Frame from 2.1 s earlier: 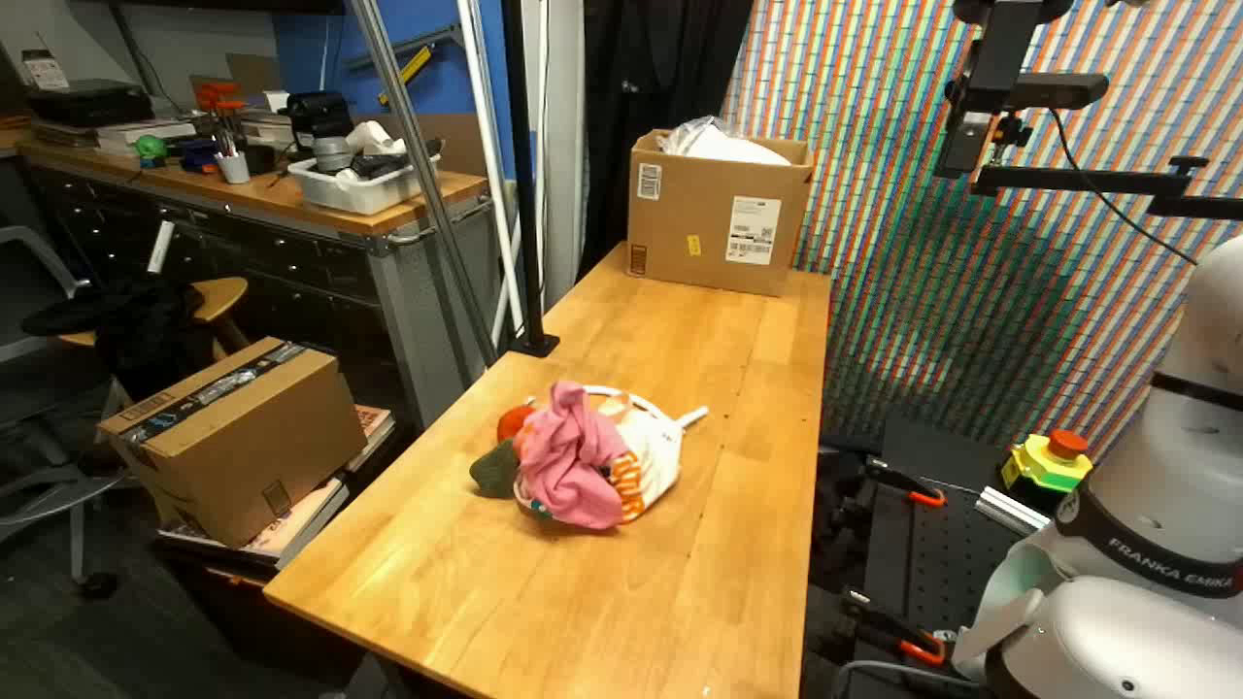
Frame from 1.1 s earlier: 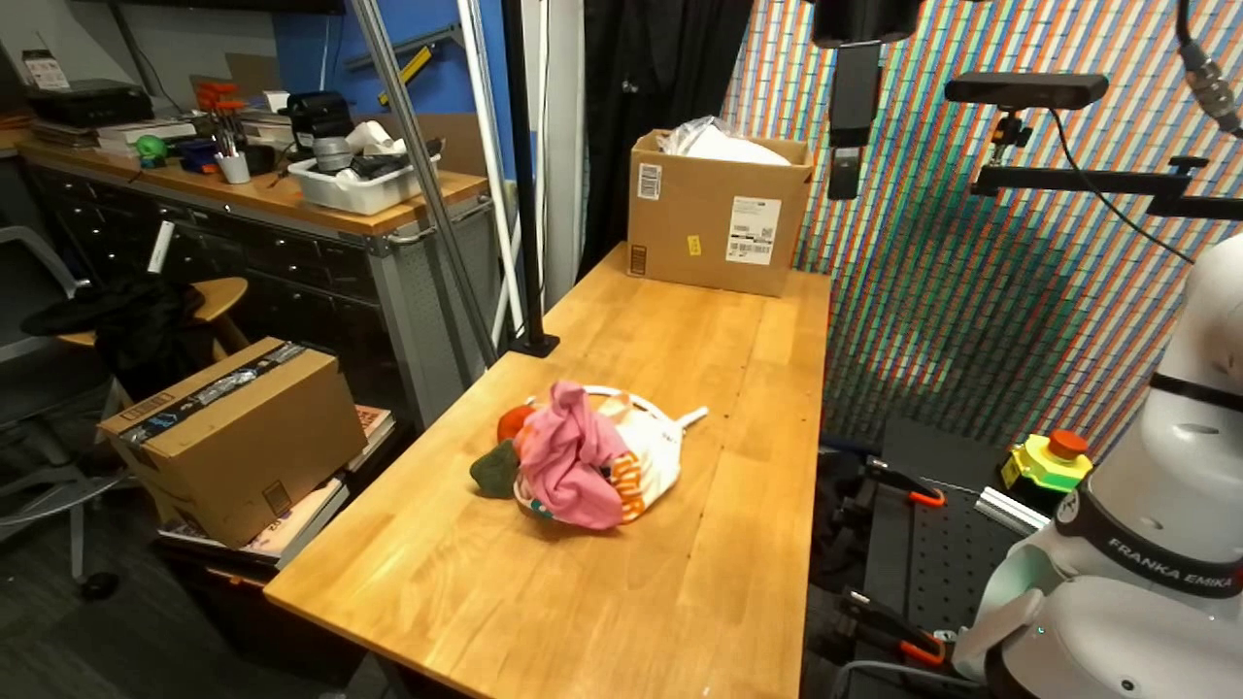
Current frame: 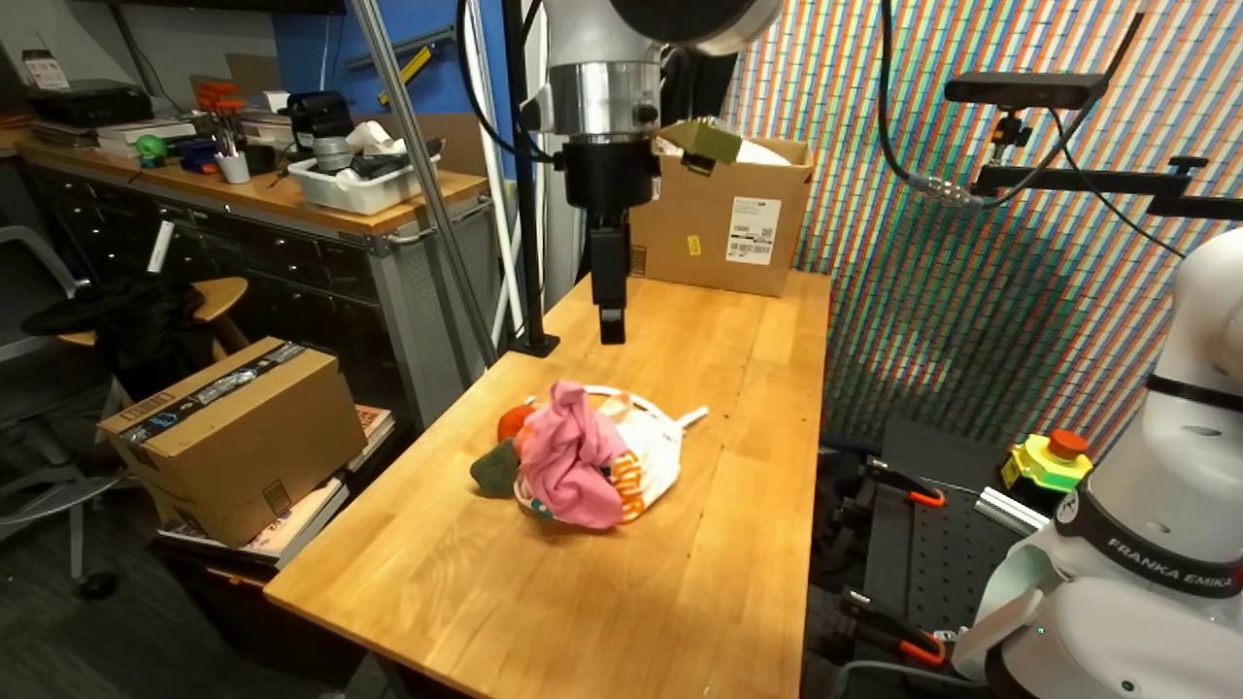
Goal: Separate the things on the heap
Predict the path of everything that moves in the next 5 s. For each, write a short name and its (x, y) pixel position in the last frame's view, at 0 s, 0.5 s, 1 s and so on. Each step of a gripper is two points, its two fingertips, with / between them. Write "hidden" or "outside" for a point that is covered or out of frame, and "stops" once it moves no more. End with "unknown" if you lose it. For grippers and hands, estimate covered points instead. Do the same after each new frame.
pink cloth: (569, 464) (569, 464) (569, 464) (569, 464) (570, 466) (572, 469) (575, 472) (574, 468) (561, 432) (536, 297) (596, 232)
gripper: (617, 305)/(616, 338) (568, 361)/(565, 405) (566, 377)/(559, 427) (575, 390)/(566, 441) (572, 402)/(560, 452) (578, 409)/(562, 456) (578, 423)/(569, 446) (575, 431)/(572, 438) (561, 380)/(558, 388) (564, 231)/(558, 238) (605, 157)/(599, 163)

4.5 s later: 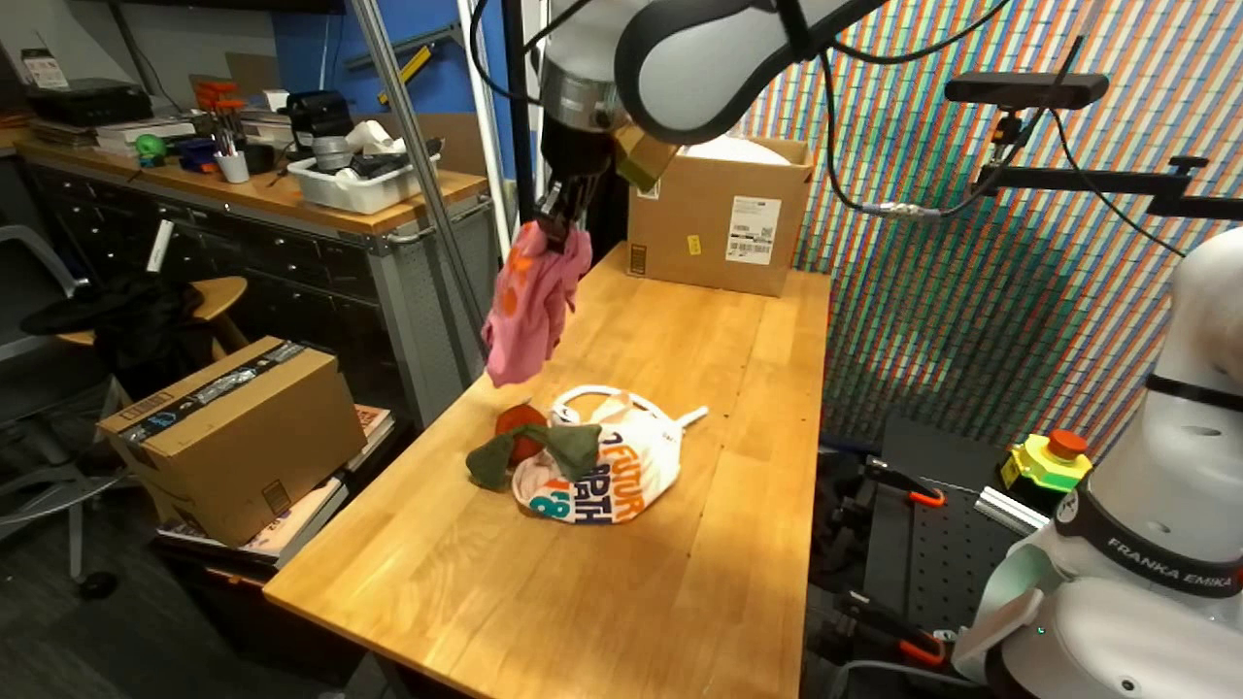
pink cloth: (532, 301) (592, 236) (653, 171) (704, 161) (721, 161) (719, 253) (719, 322) stops
gripper: (562, 240)/(557, 247) (601, 160)/(595, 166) (686, 118)/(679, 122) (752, 115)/(745, 116) (756, 119)/(748, 119) (771, 118)/(741, 121) (764, 139)/(718, 150) (703, 210)/(660, 221) (675, 319)/(641, 332) (673, 399)/(641, 416) (661, 443)/(625, 463)

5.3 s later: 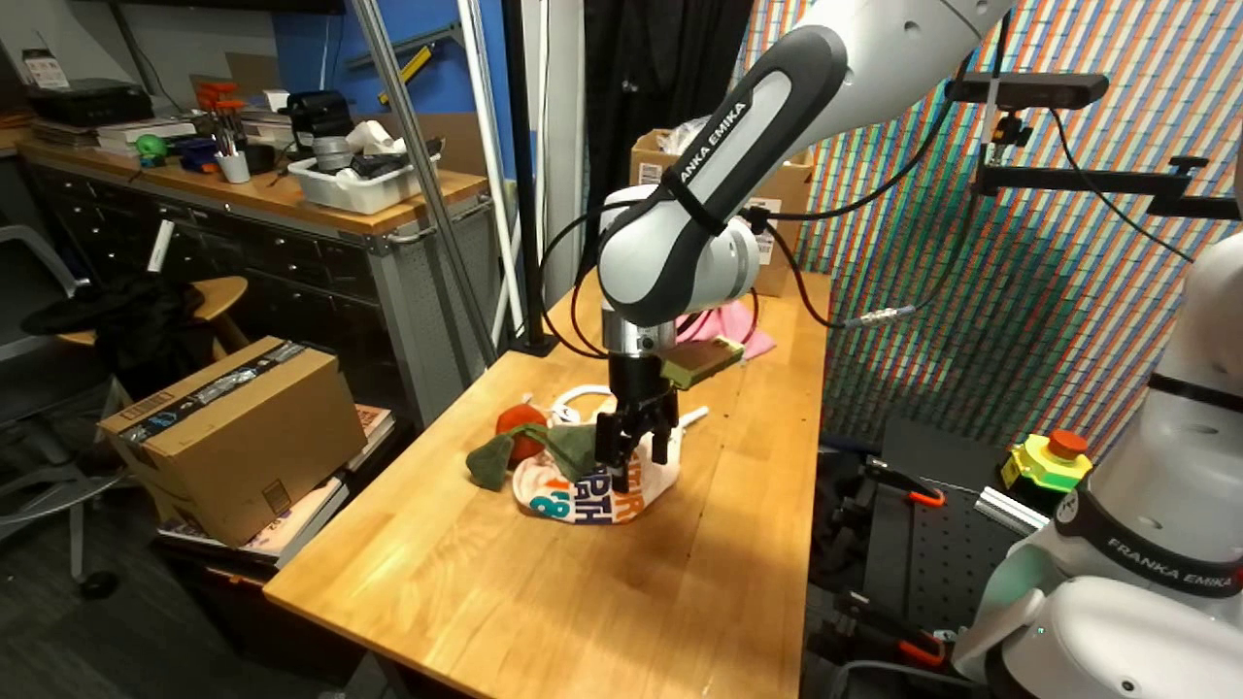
peach shirt with colourful lettering: (602, 464) (602, 464) (602, 464) (602, 464) (601, 463) (600, 459) (600, 416) (600, 372) (603, 333) (624, 335) (658, 403)
red plush radish with green leaves: (530, 447) (530, 447) (530, 447) (531, 447) (533, 447) (533, 447) (517, 445) (501, 444) (488, 447) (495, 478) (495, 478)
white rope: (618, 415) (618, 415) (618, 415) (620, 416) (623, 417) (626, 416) (628, 398) (631, 379) (635, 363) (650, 364) (676, 401)
gripper: (659, 462)/(624, 489) (654, 463)/(622, 499) (650, 455)/(615, 489) (659, 457)/(623, 490) (659, 461)/(626, 492) (647, 470)/(633, 483) (632, 453)/(626, 458) (622, 377)/(615, 381) (633, 322)/(626, 325) (661, 318)/(655, 322) (705, 369)/(701, 374)

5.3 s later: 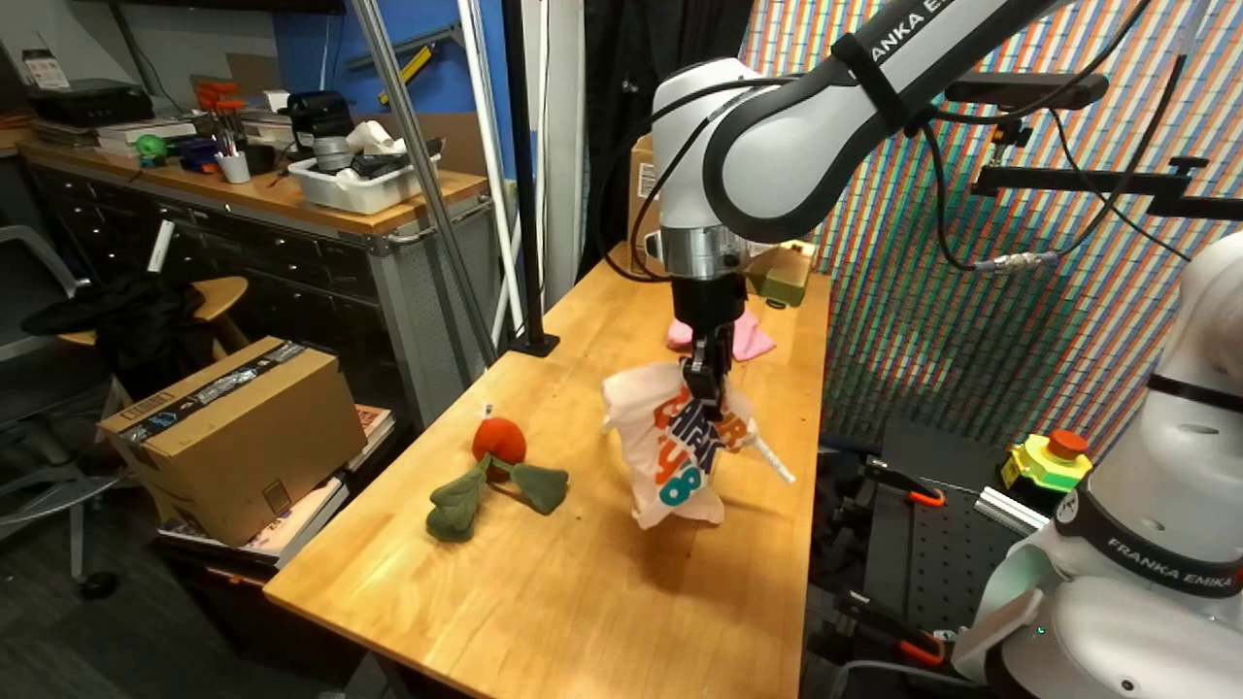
peach shirt with colourful lettering: (676, 439) (687, 493) (683, 514) (686, 539) (691, 553) stops
white rope: (689, 421) (682, 449) (678, 458) (669, 467) stops
gripper: (716, 408)/(713, 414) (734, 460)/(734, 467) (727, 476)/(727, 483) (714, 462)/(715, 490) (698, 428)/(694, 468) (659, 364)/(639, 400) (655, 329)/(633, 366) (662, 328)/(652, 361) (666, 355)/(662, 386) (649, 385)/(643, 420) (657, 387)/(649, 423)

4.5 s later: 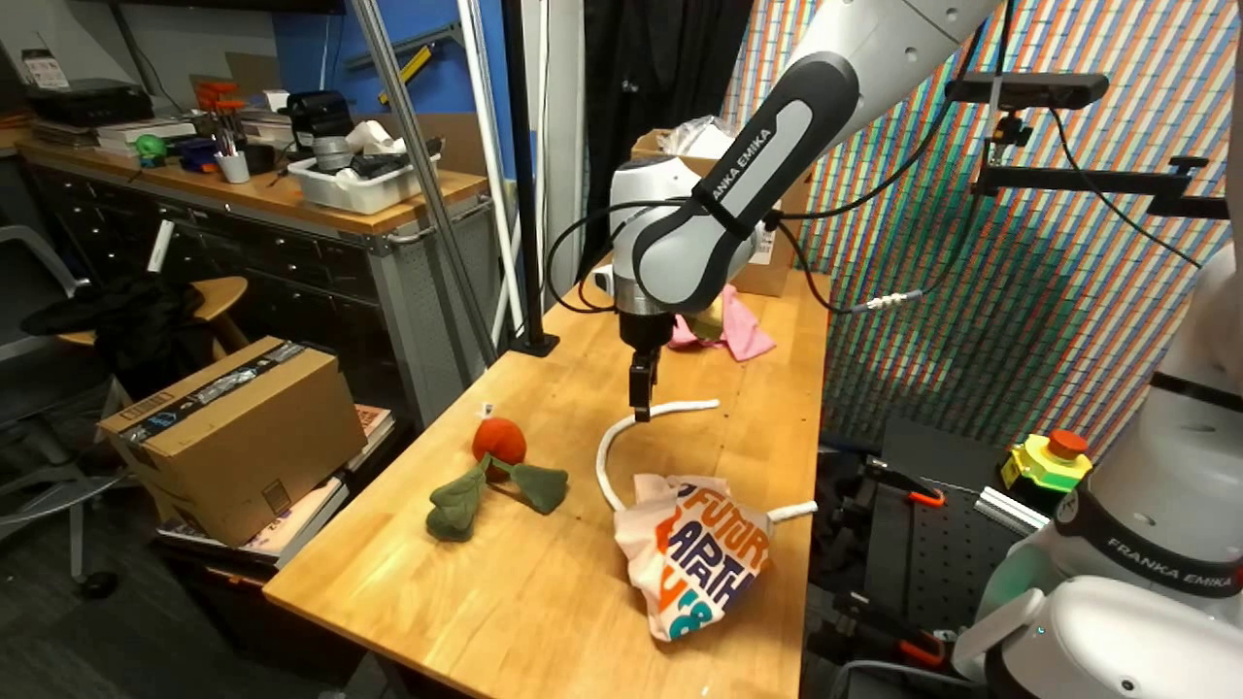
gripper: (650, 384)/(644, 418) (657, 389)/(648, 424) (662, 367)/(651, 400) (680, 370)/(675, 401) (683, 380)/(681, 410) (674, 393)/(672, 425) (670, 403)/(668, 435) (670, 403)/(666, 433) (668, 410)/(666, 422) (667, 413)/(667, 416) (657, 392)/(657, 396)

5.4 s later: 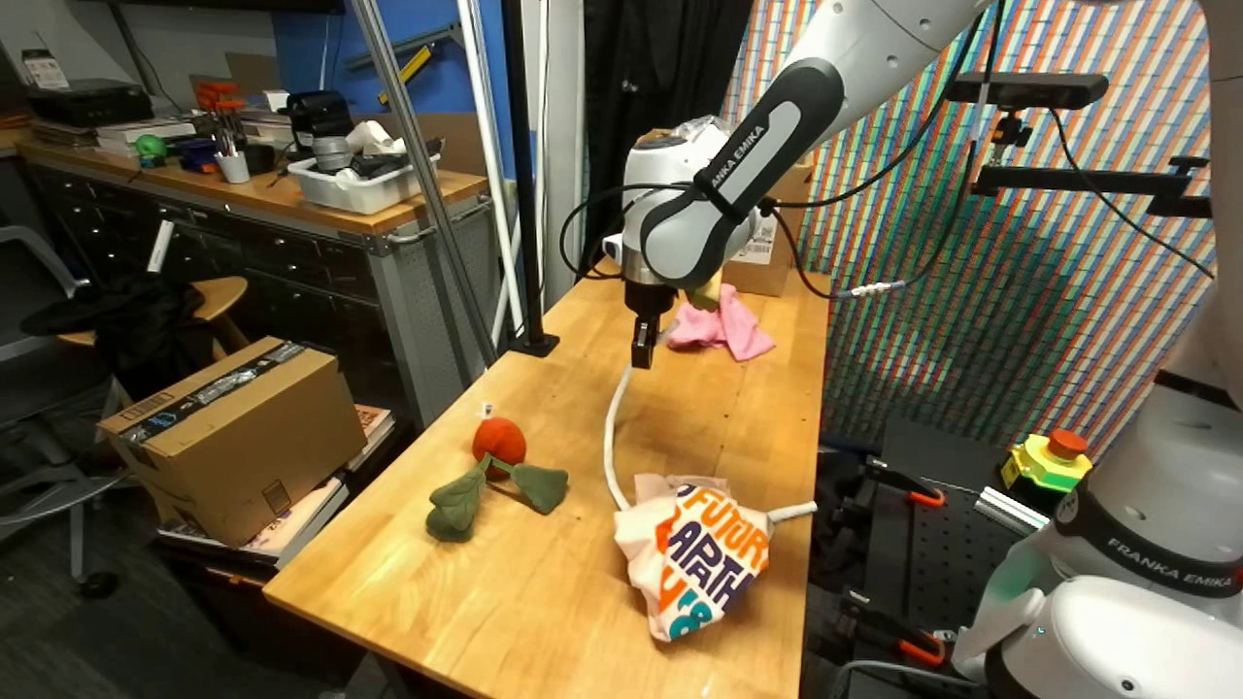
peach shirt with colourful lettering: (691, 553) (691, 553) (687, 537) (682, 520) stops
white rope: (658, 452) (657, 443) (653, 423) (647, 402) (618, 367) (610, 335) (605, 319) (603, 292) (603, 261) (599, 242) (592, 245)
gripper: (645, 367)/(644, 370) (643, 351)/(642, 355) (644, 304)/(641, 306) (625, 273)/(622, 276) (600, 245)/(596, 246) (609, 210)/(605, 211) (610, 196)/(606, 197) (606, 179)/(601, 179) (613, 142)/(609, 142) (609, 126)/(604, 126) (598, 167)/(593, 167)

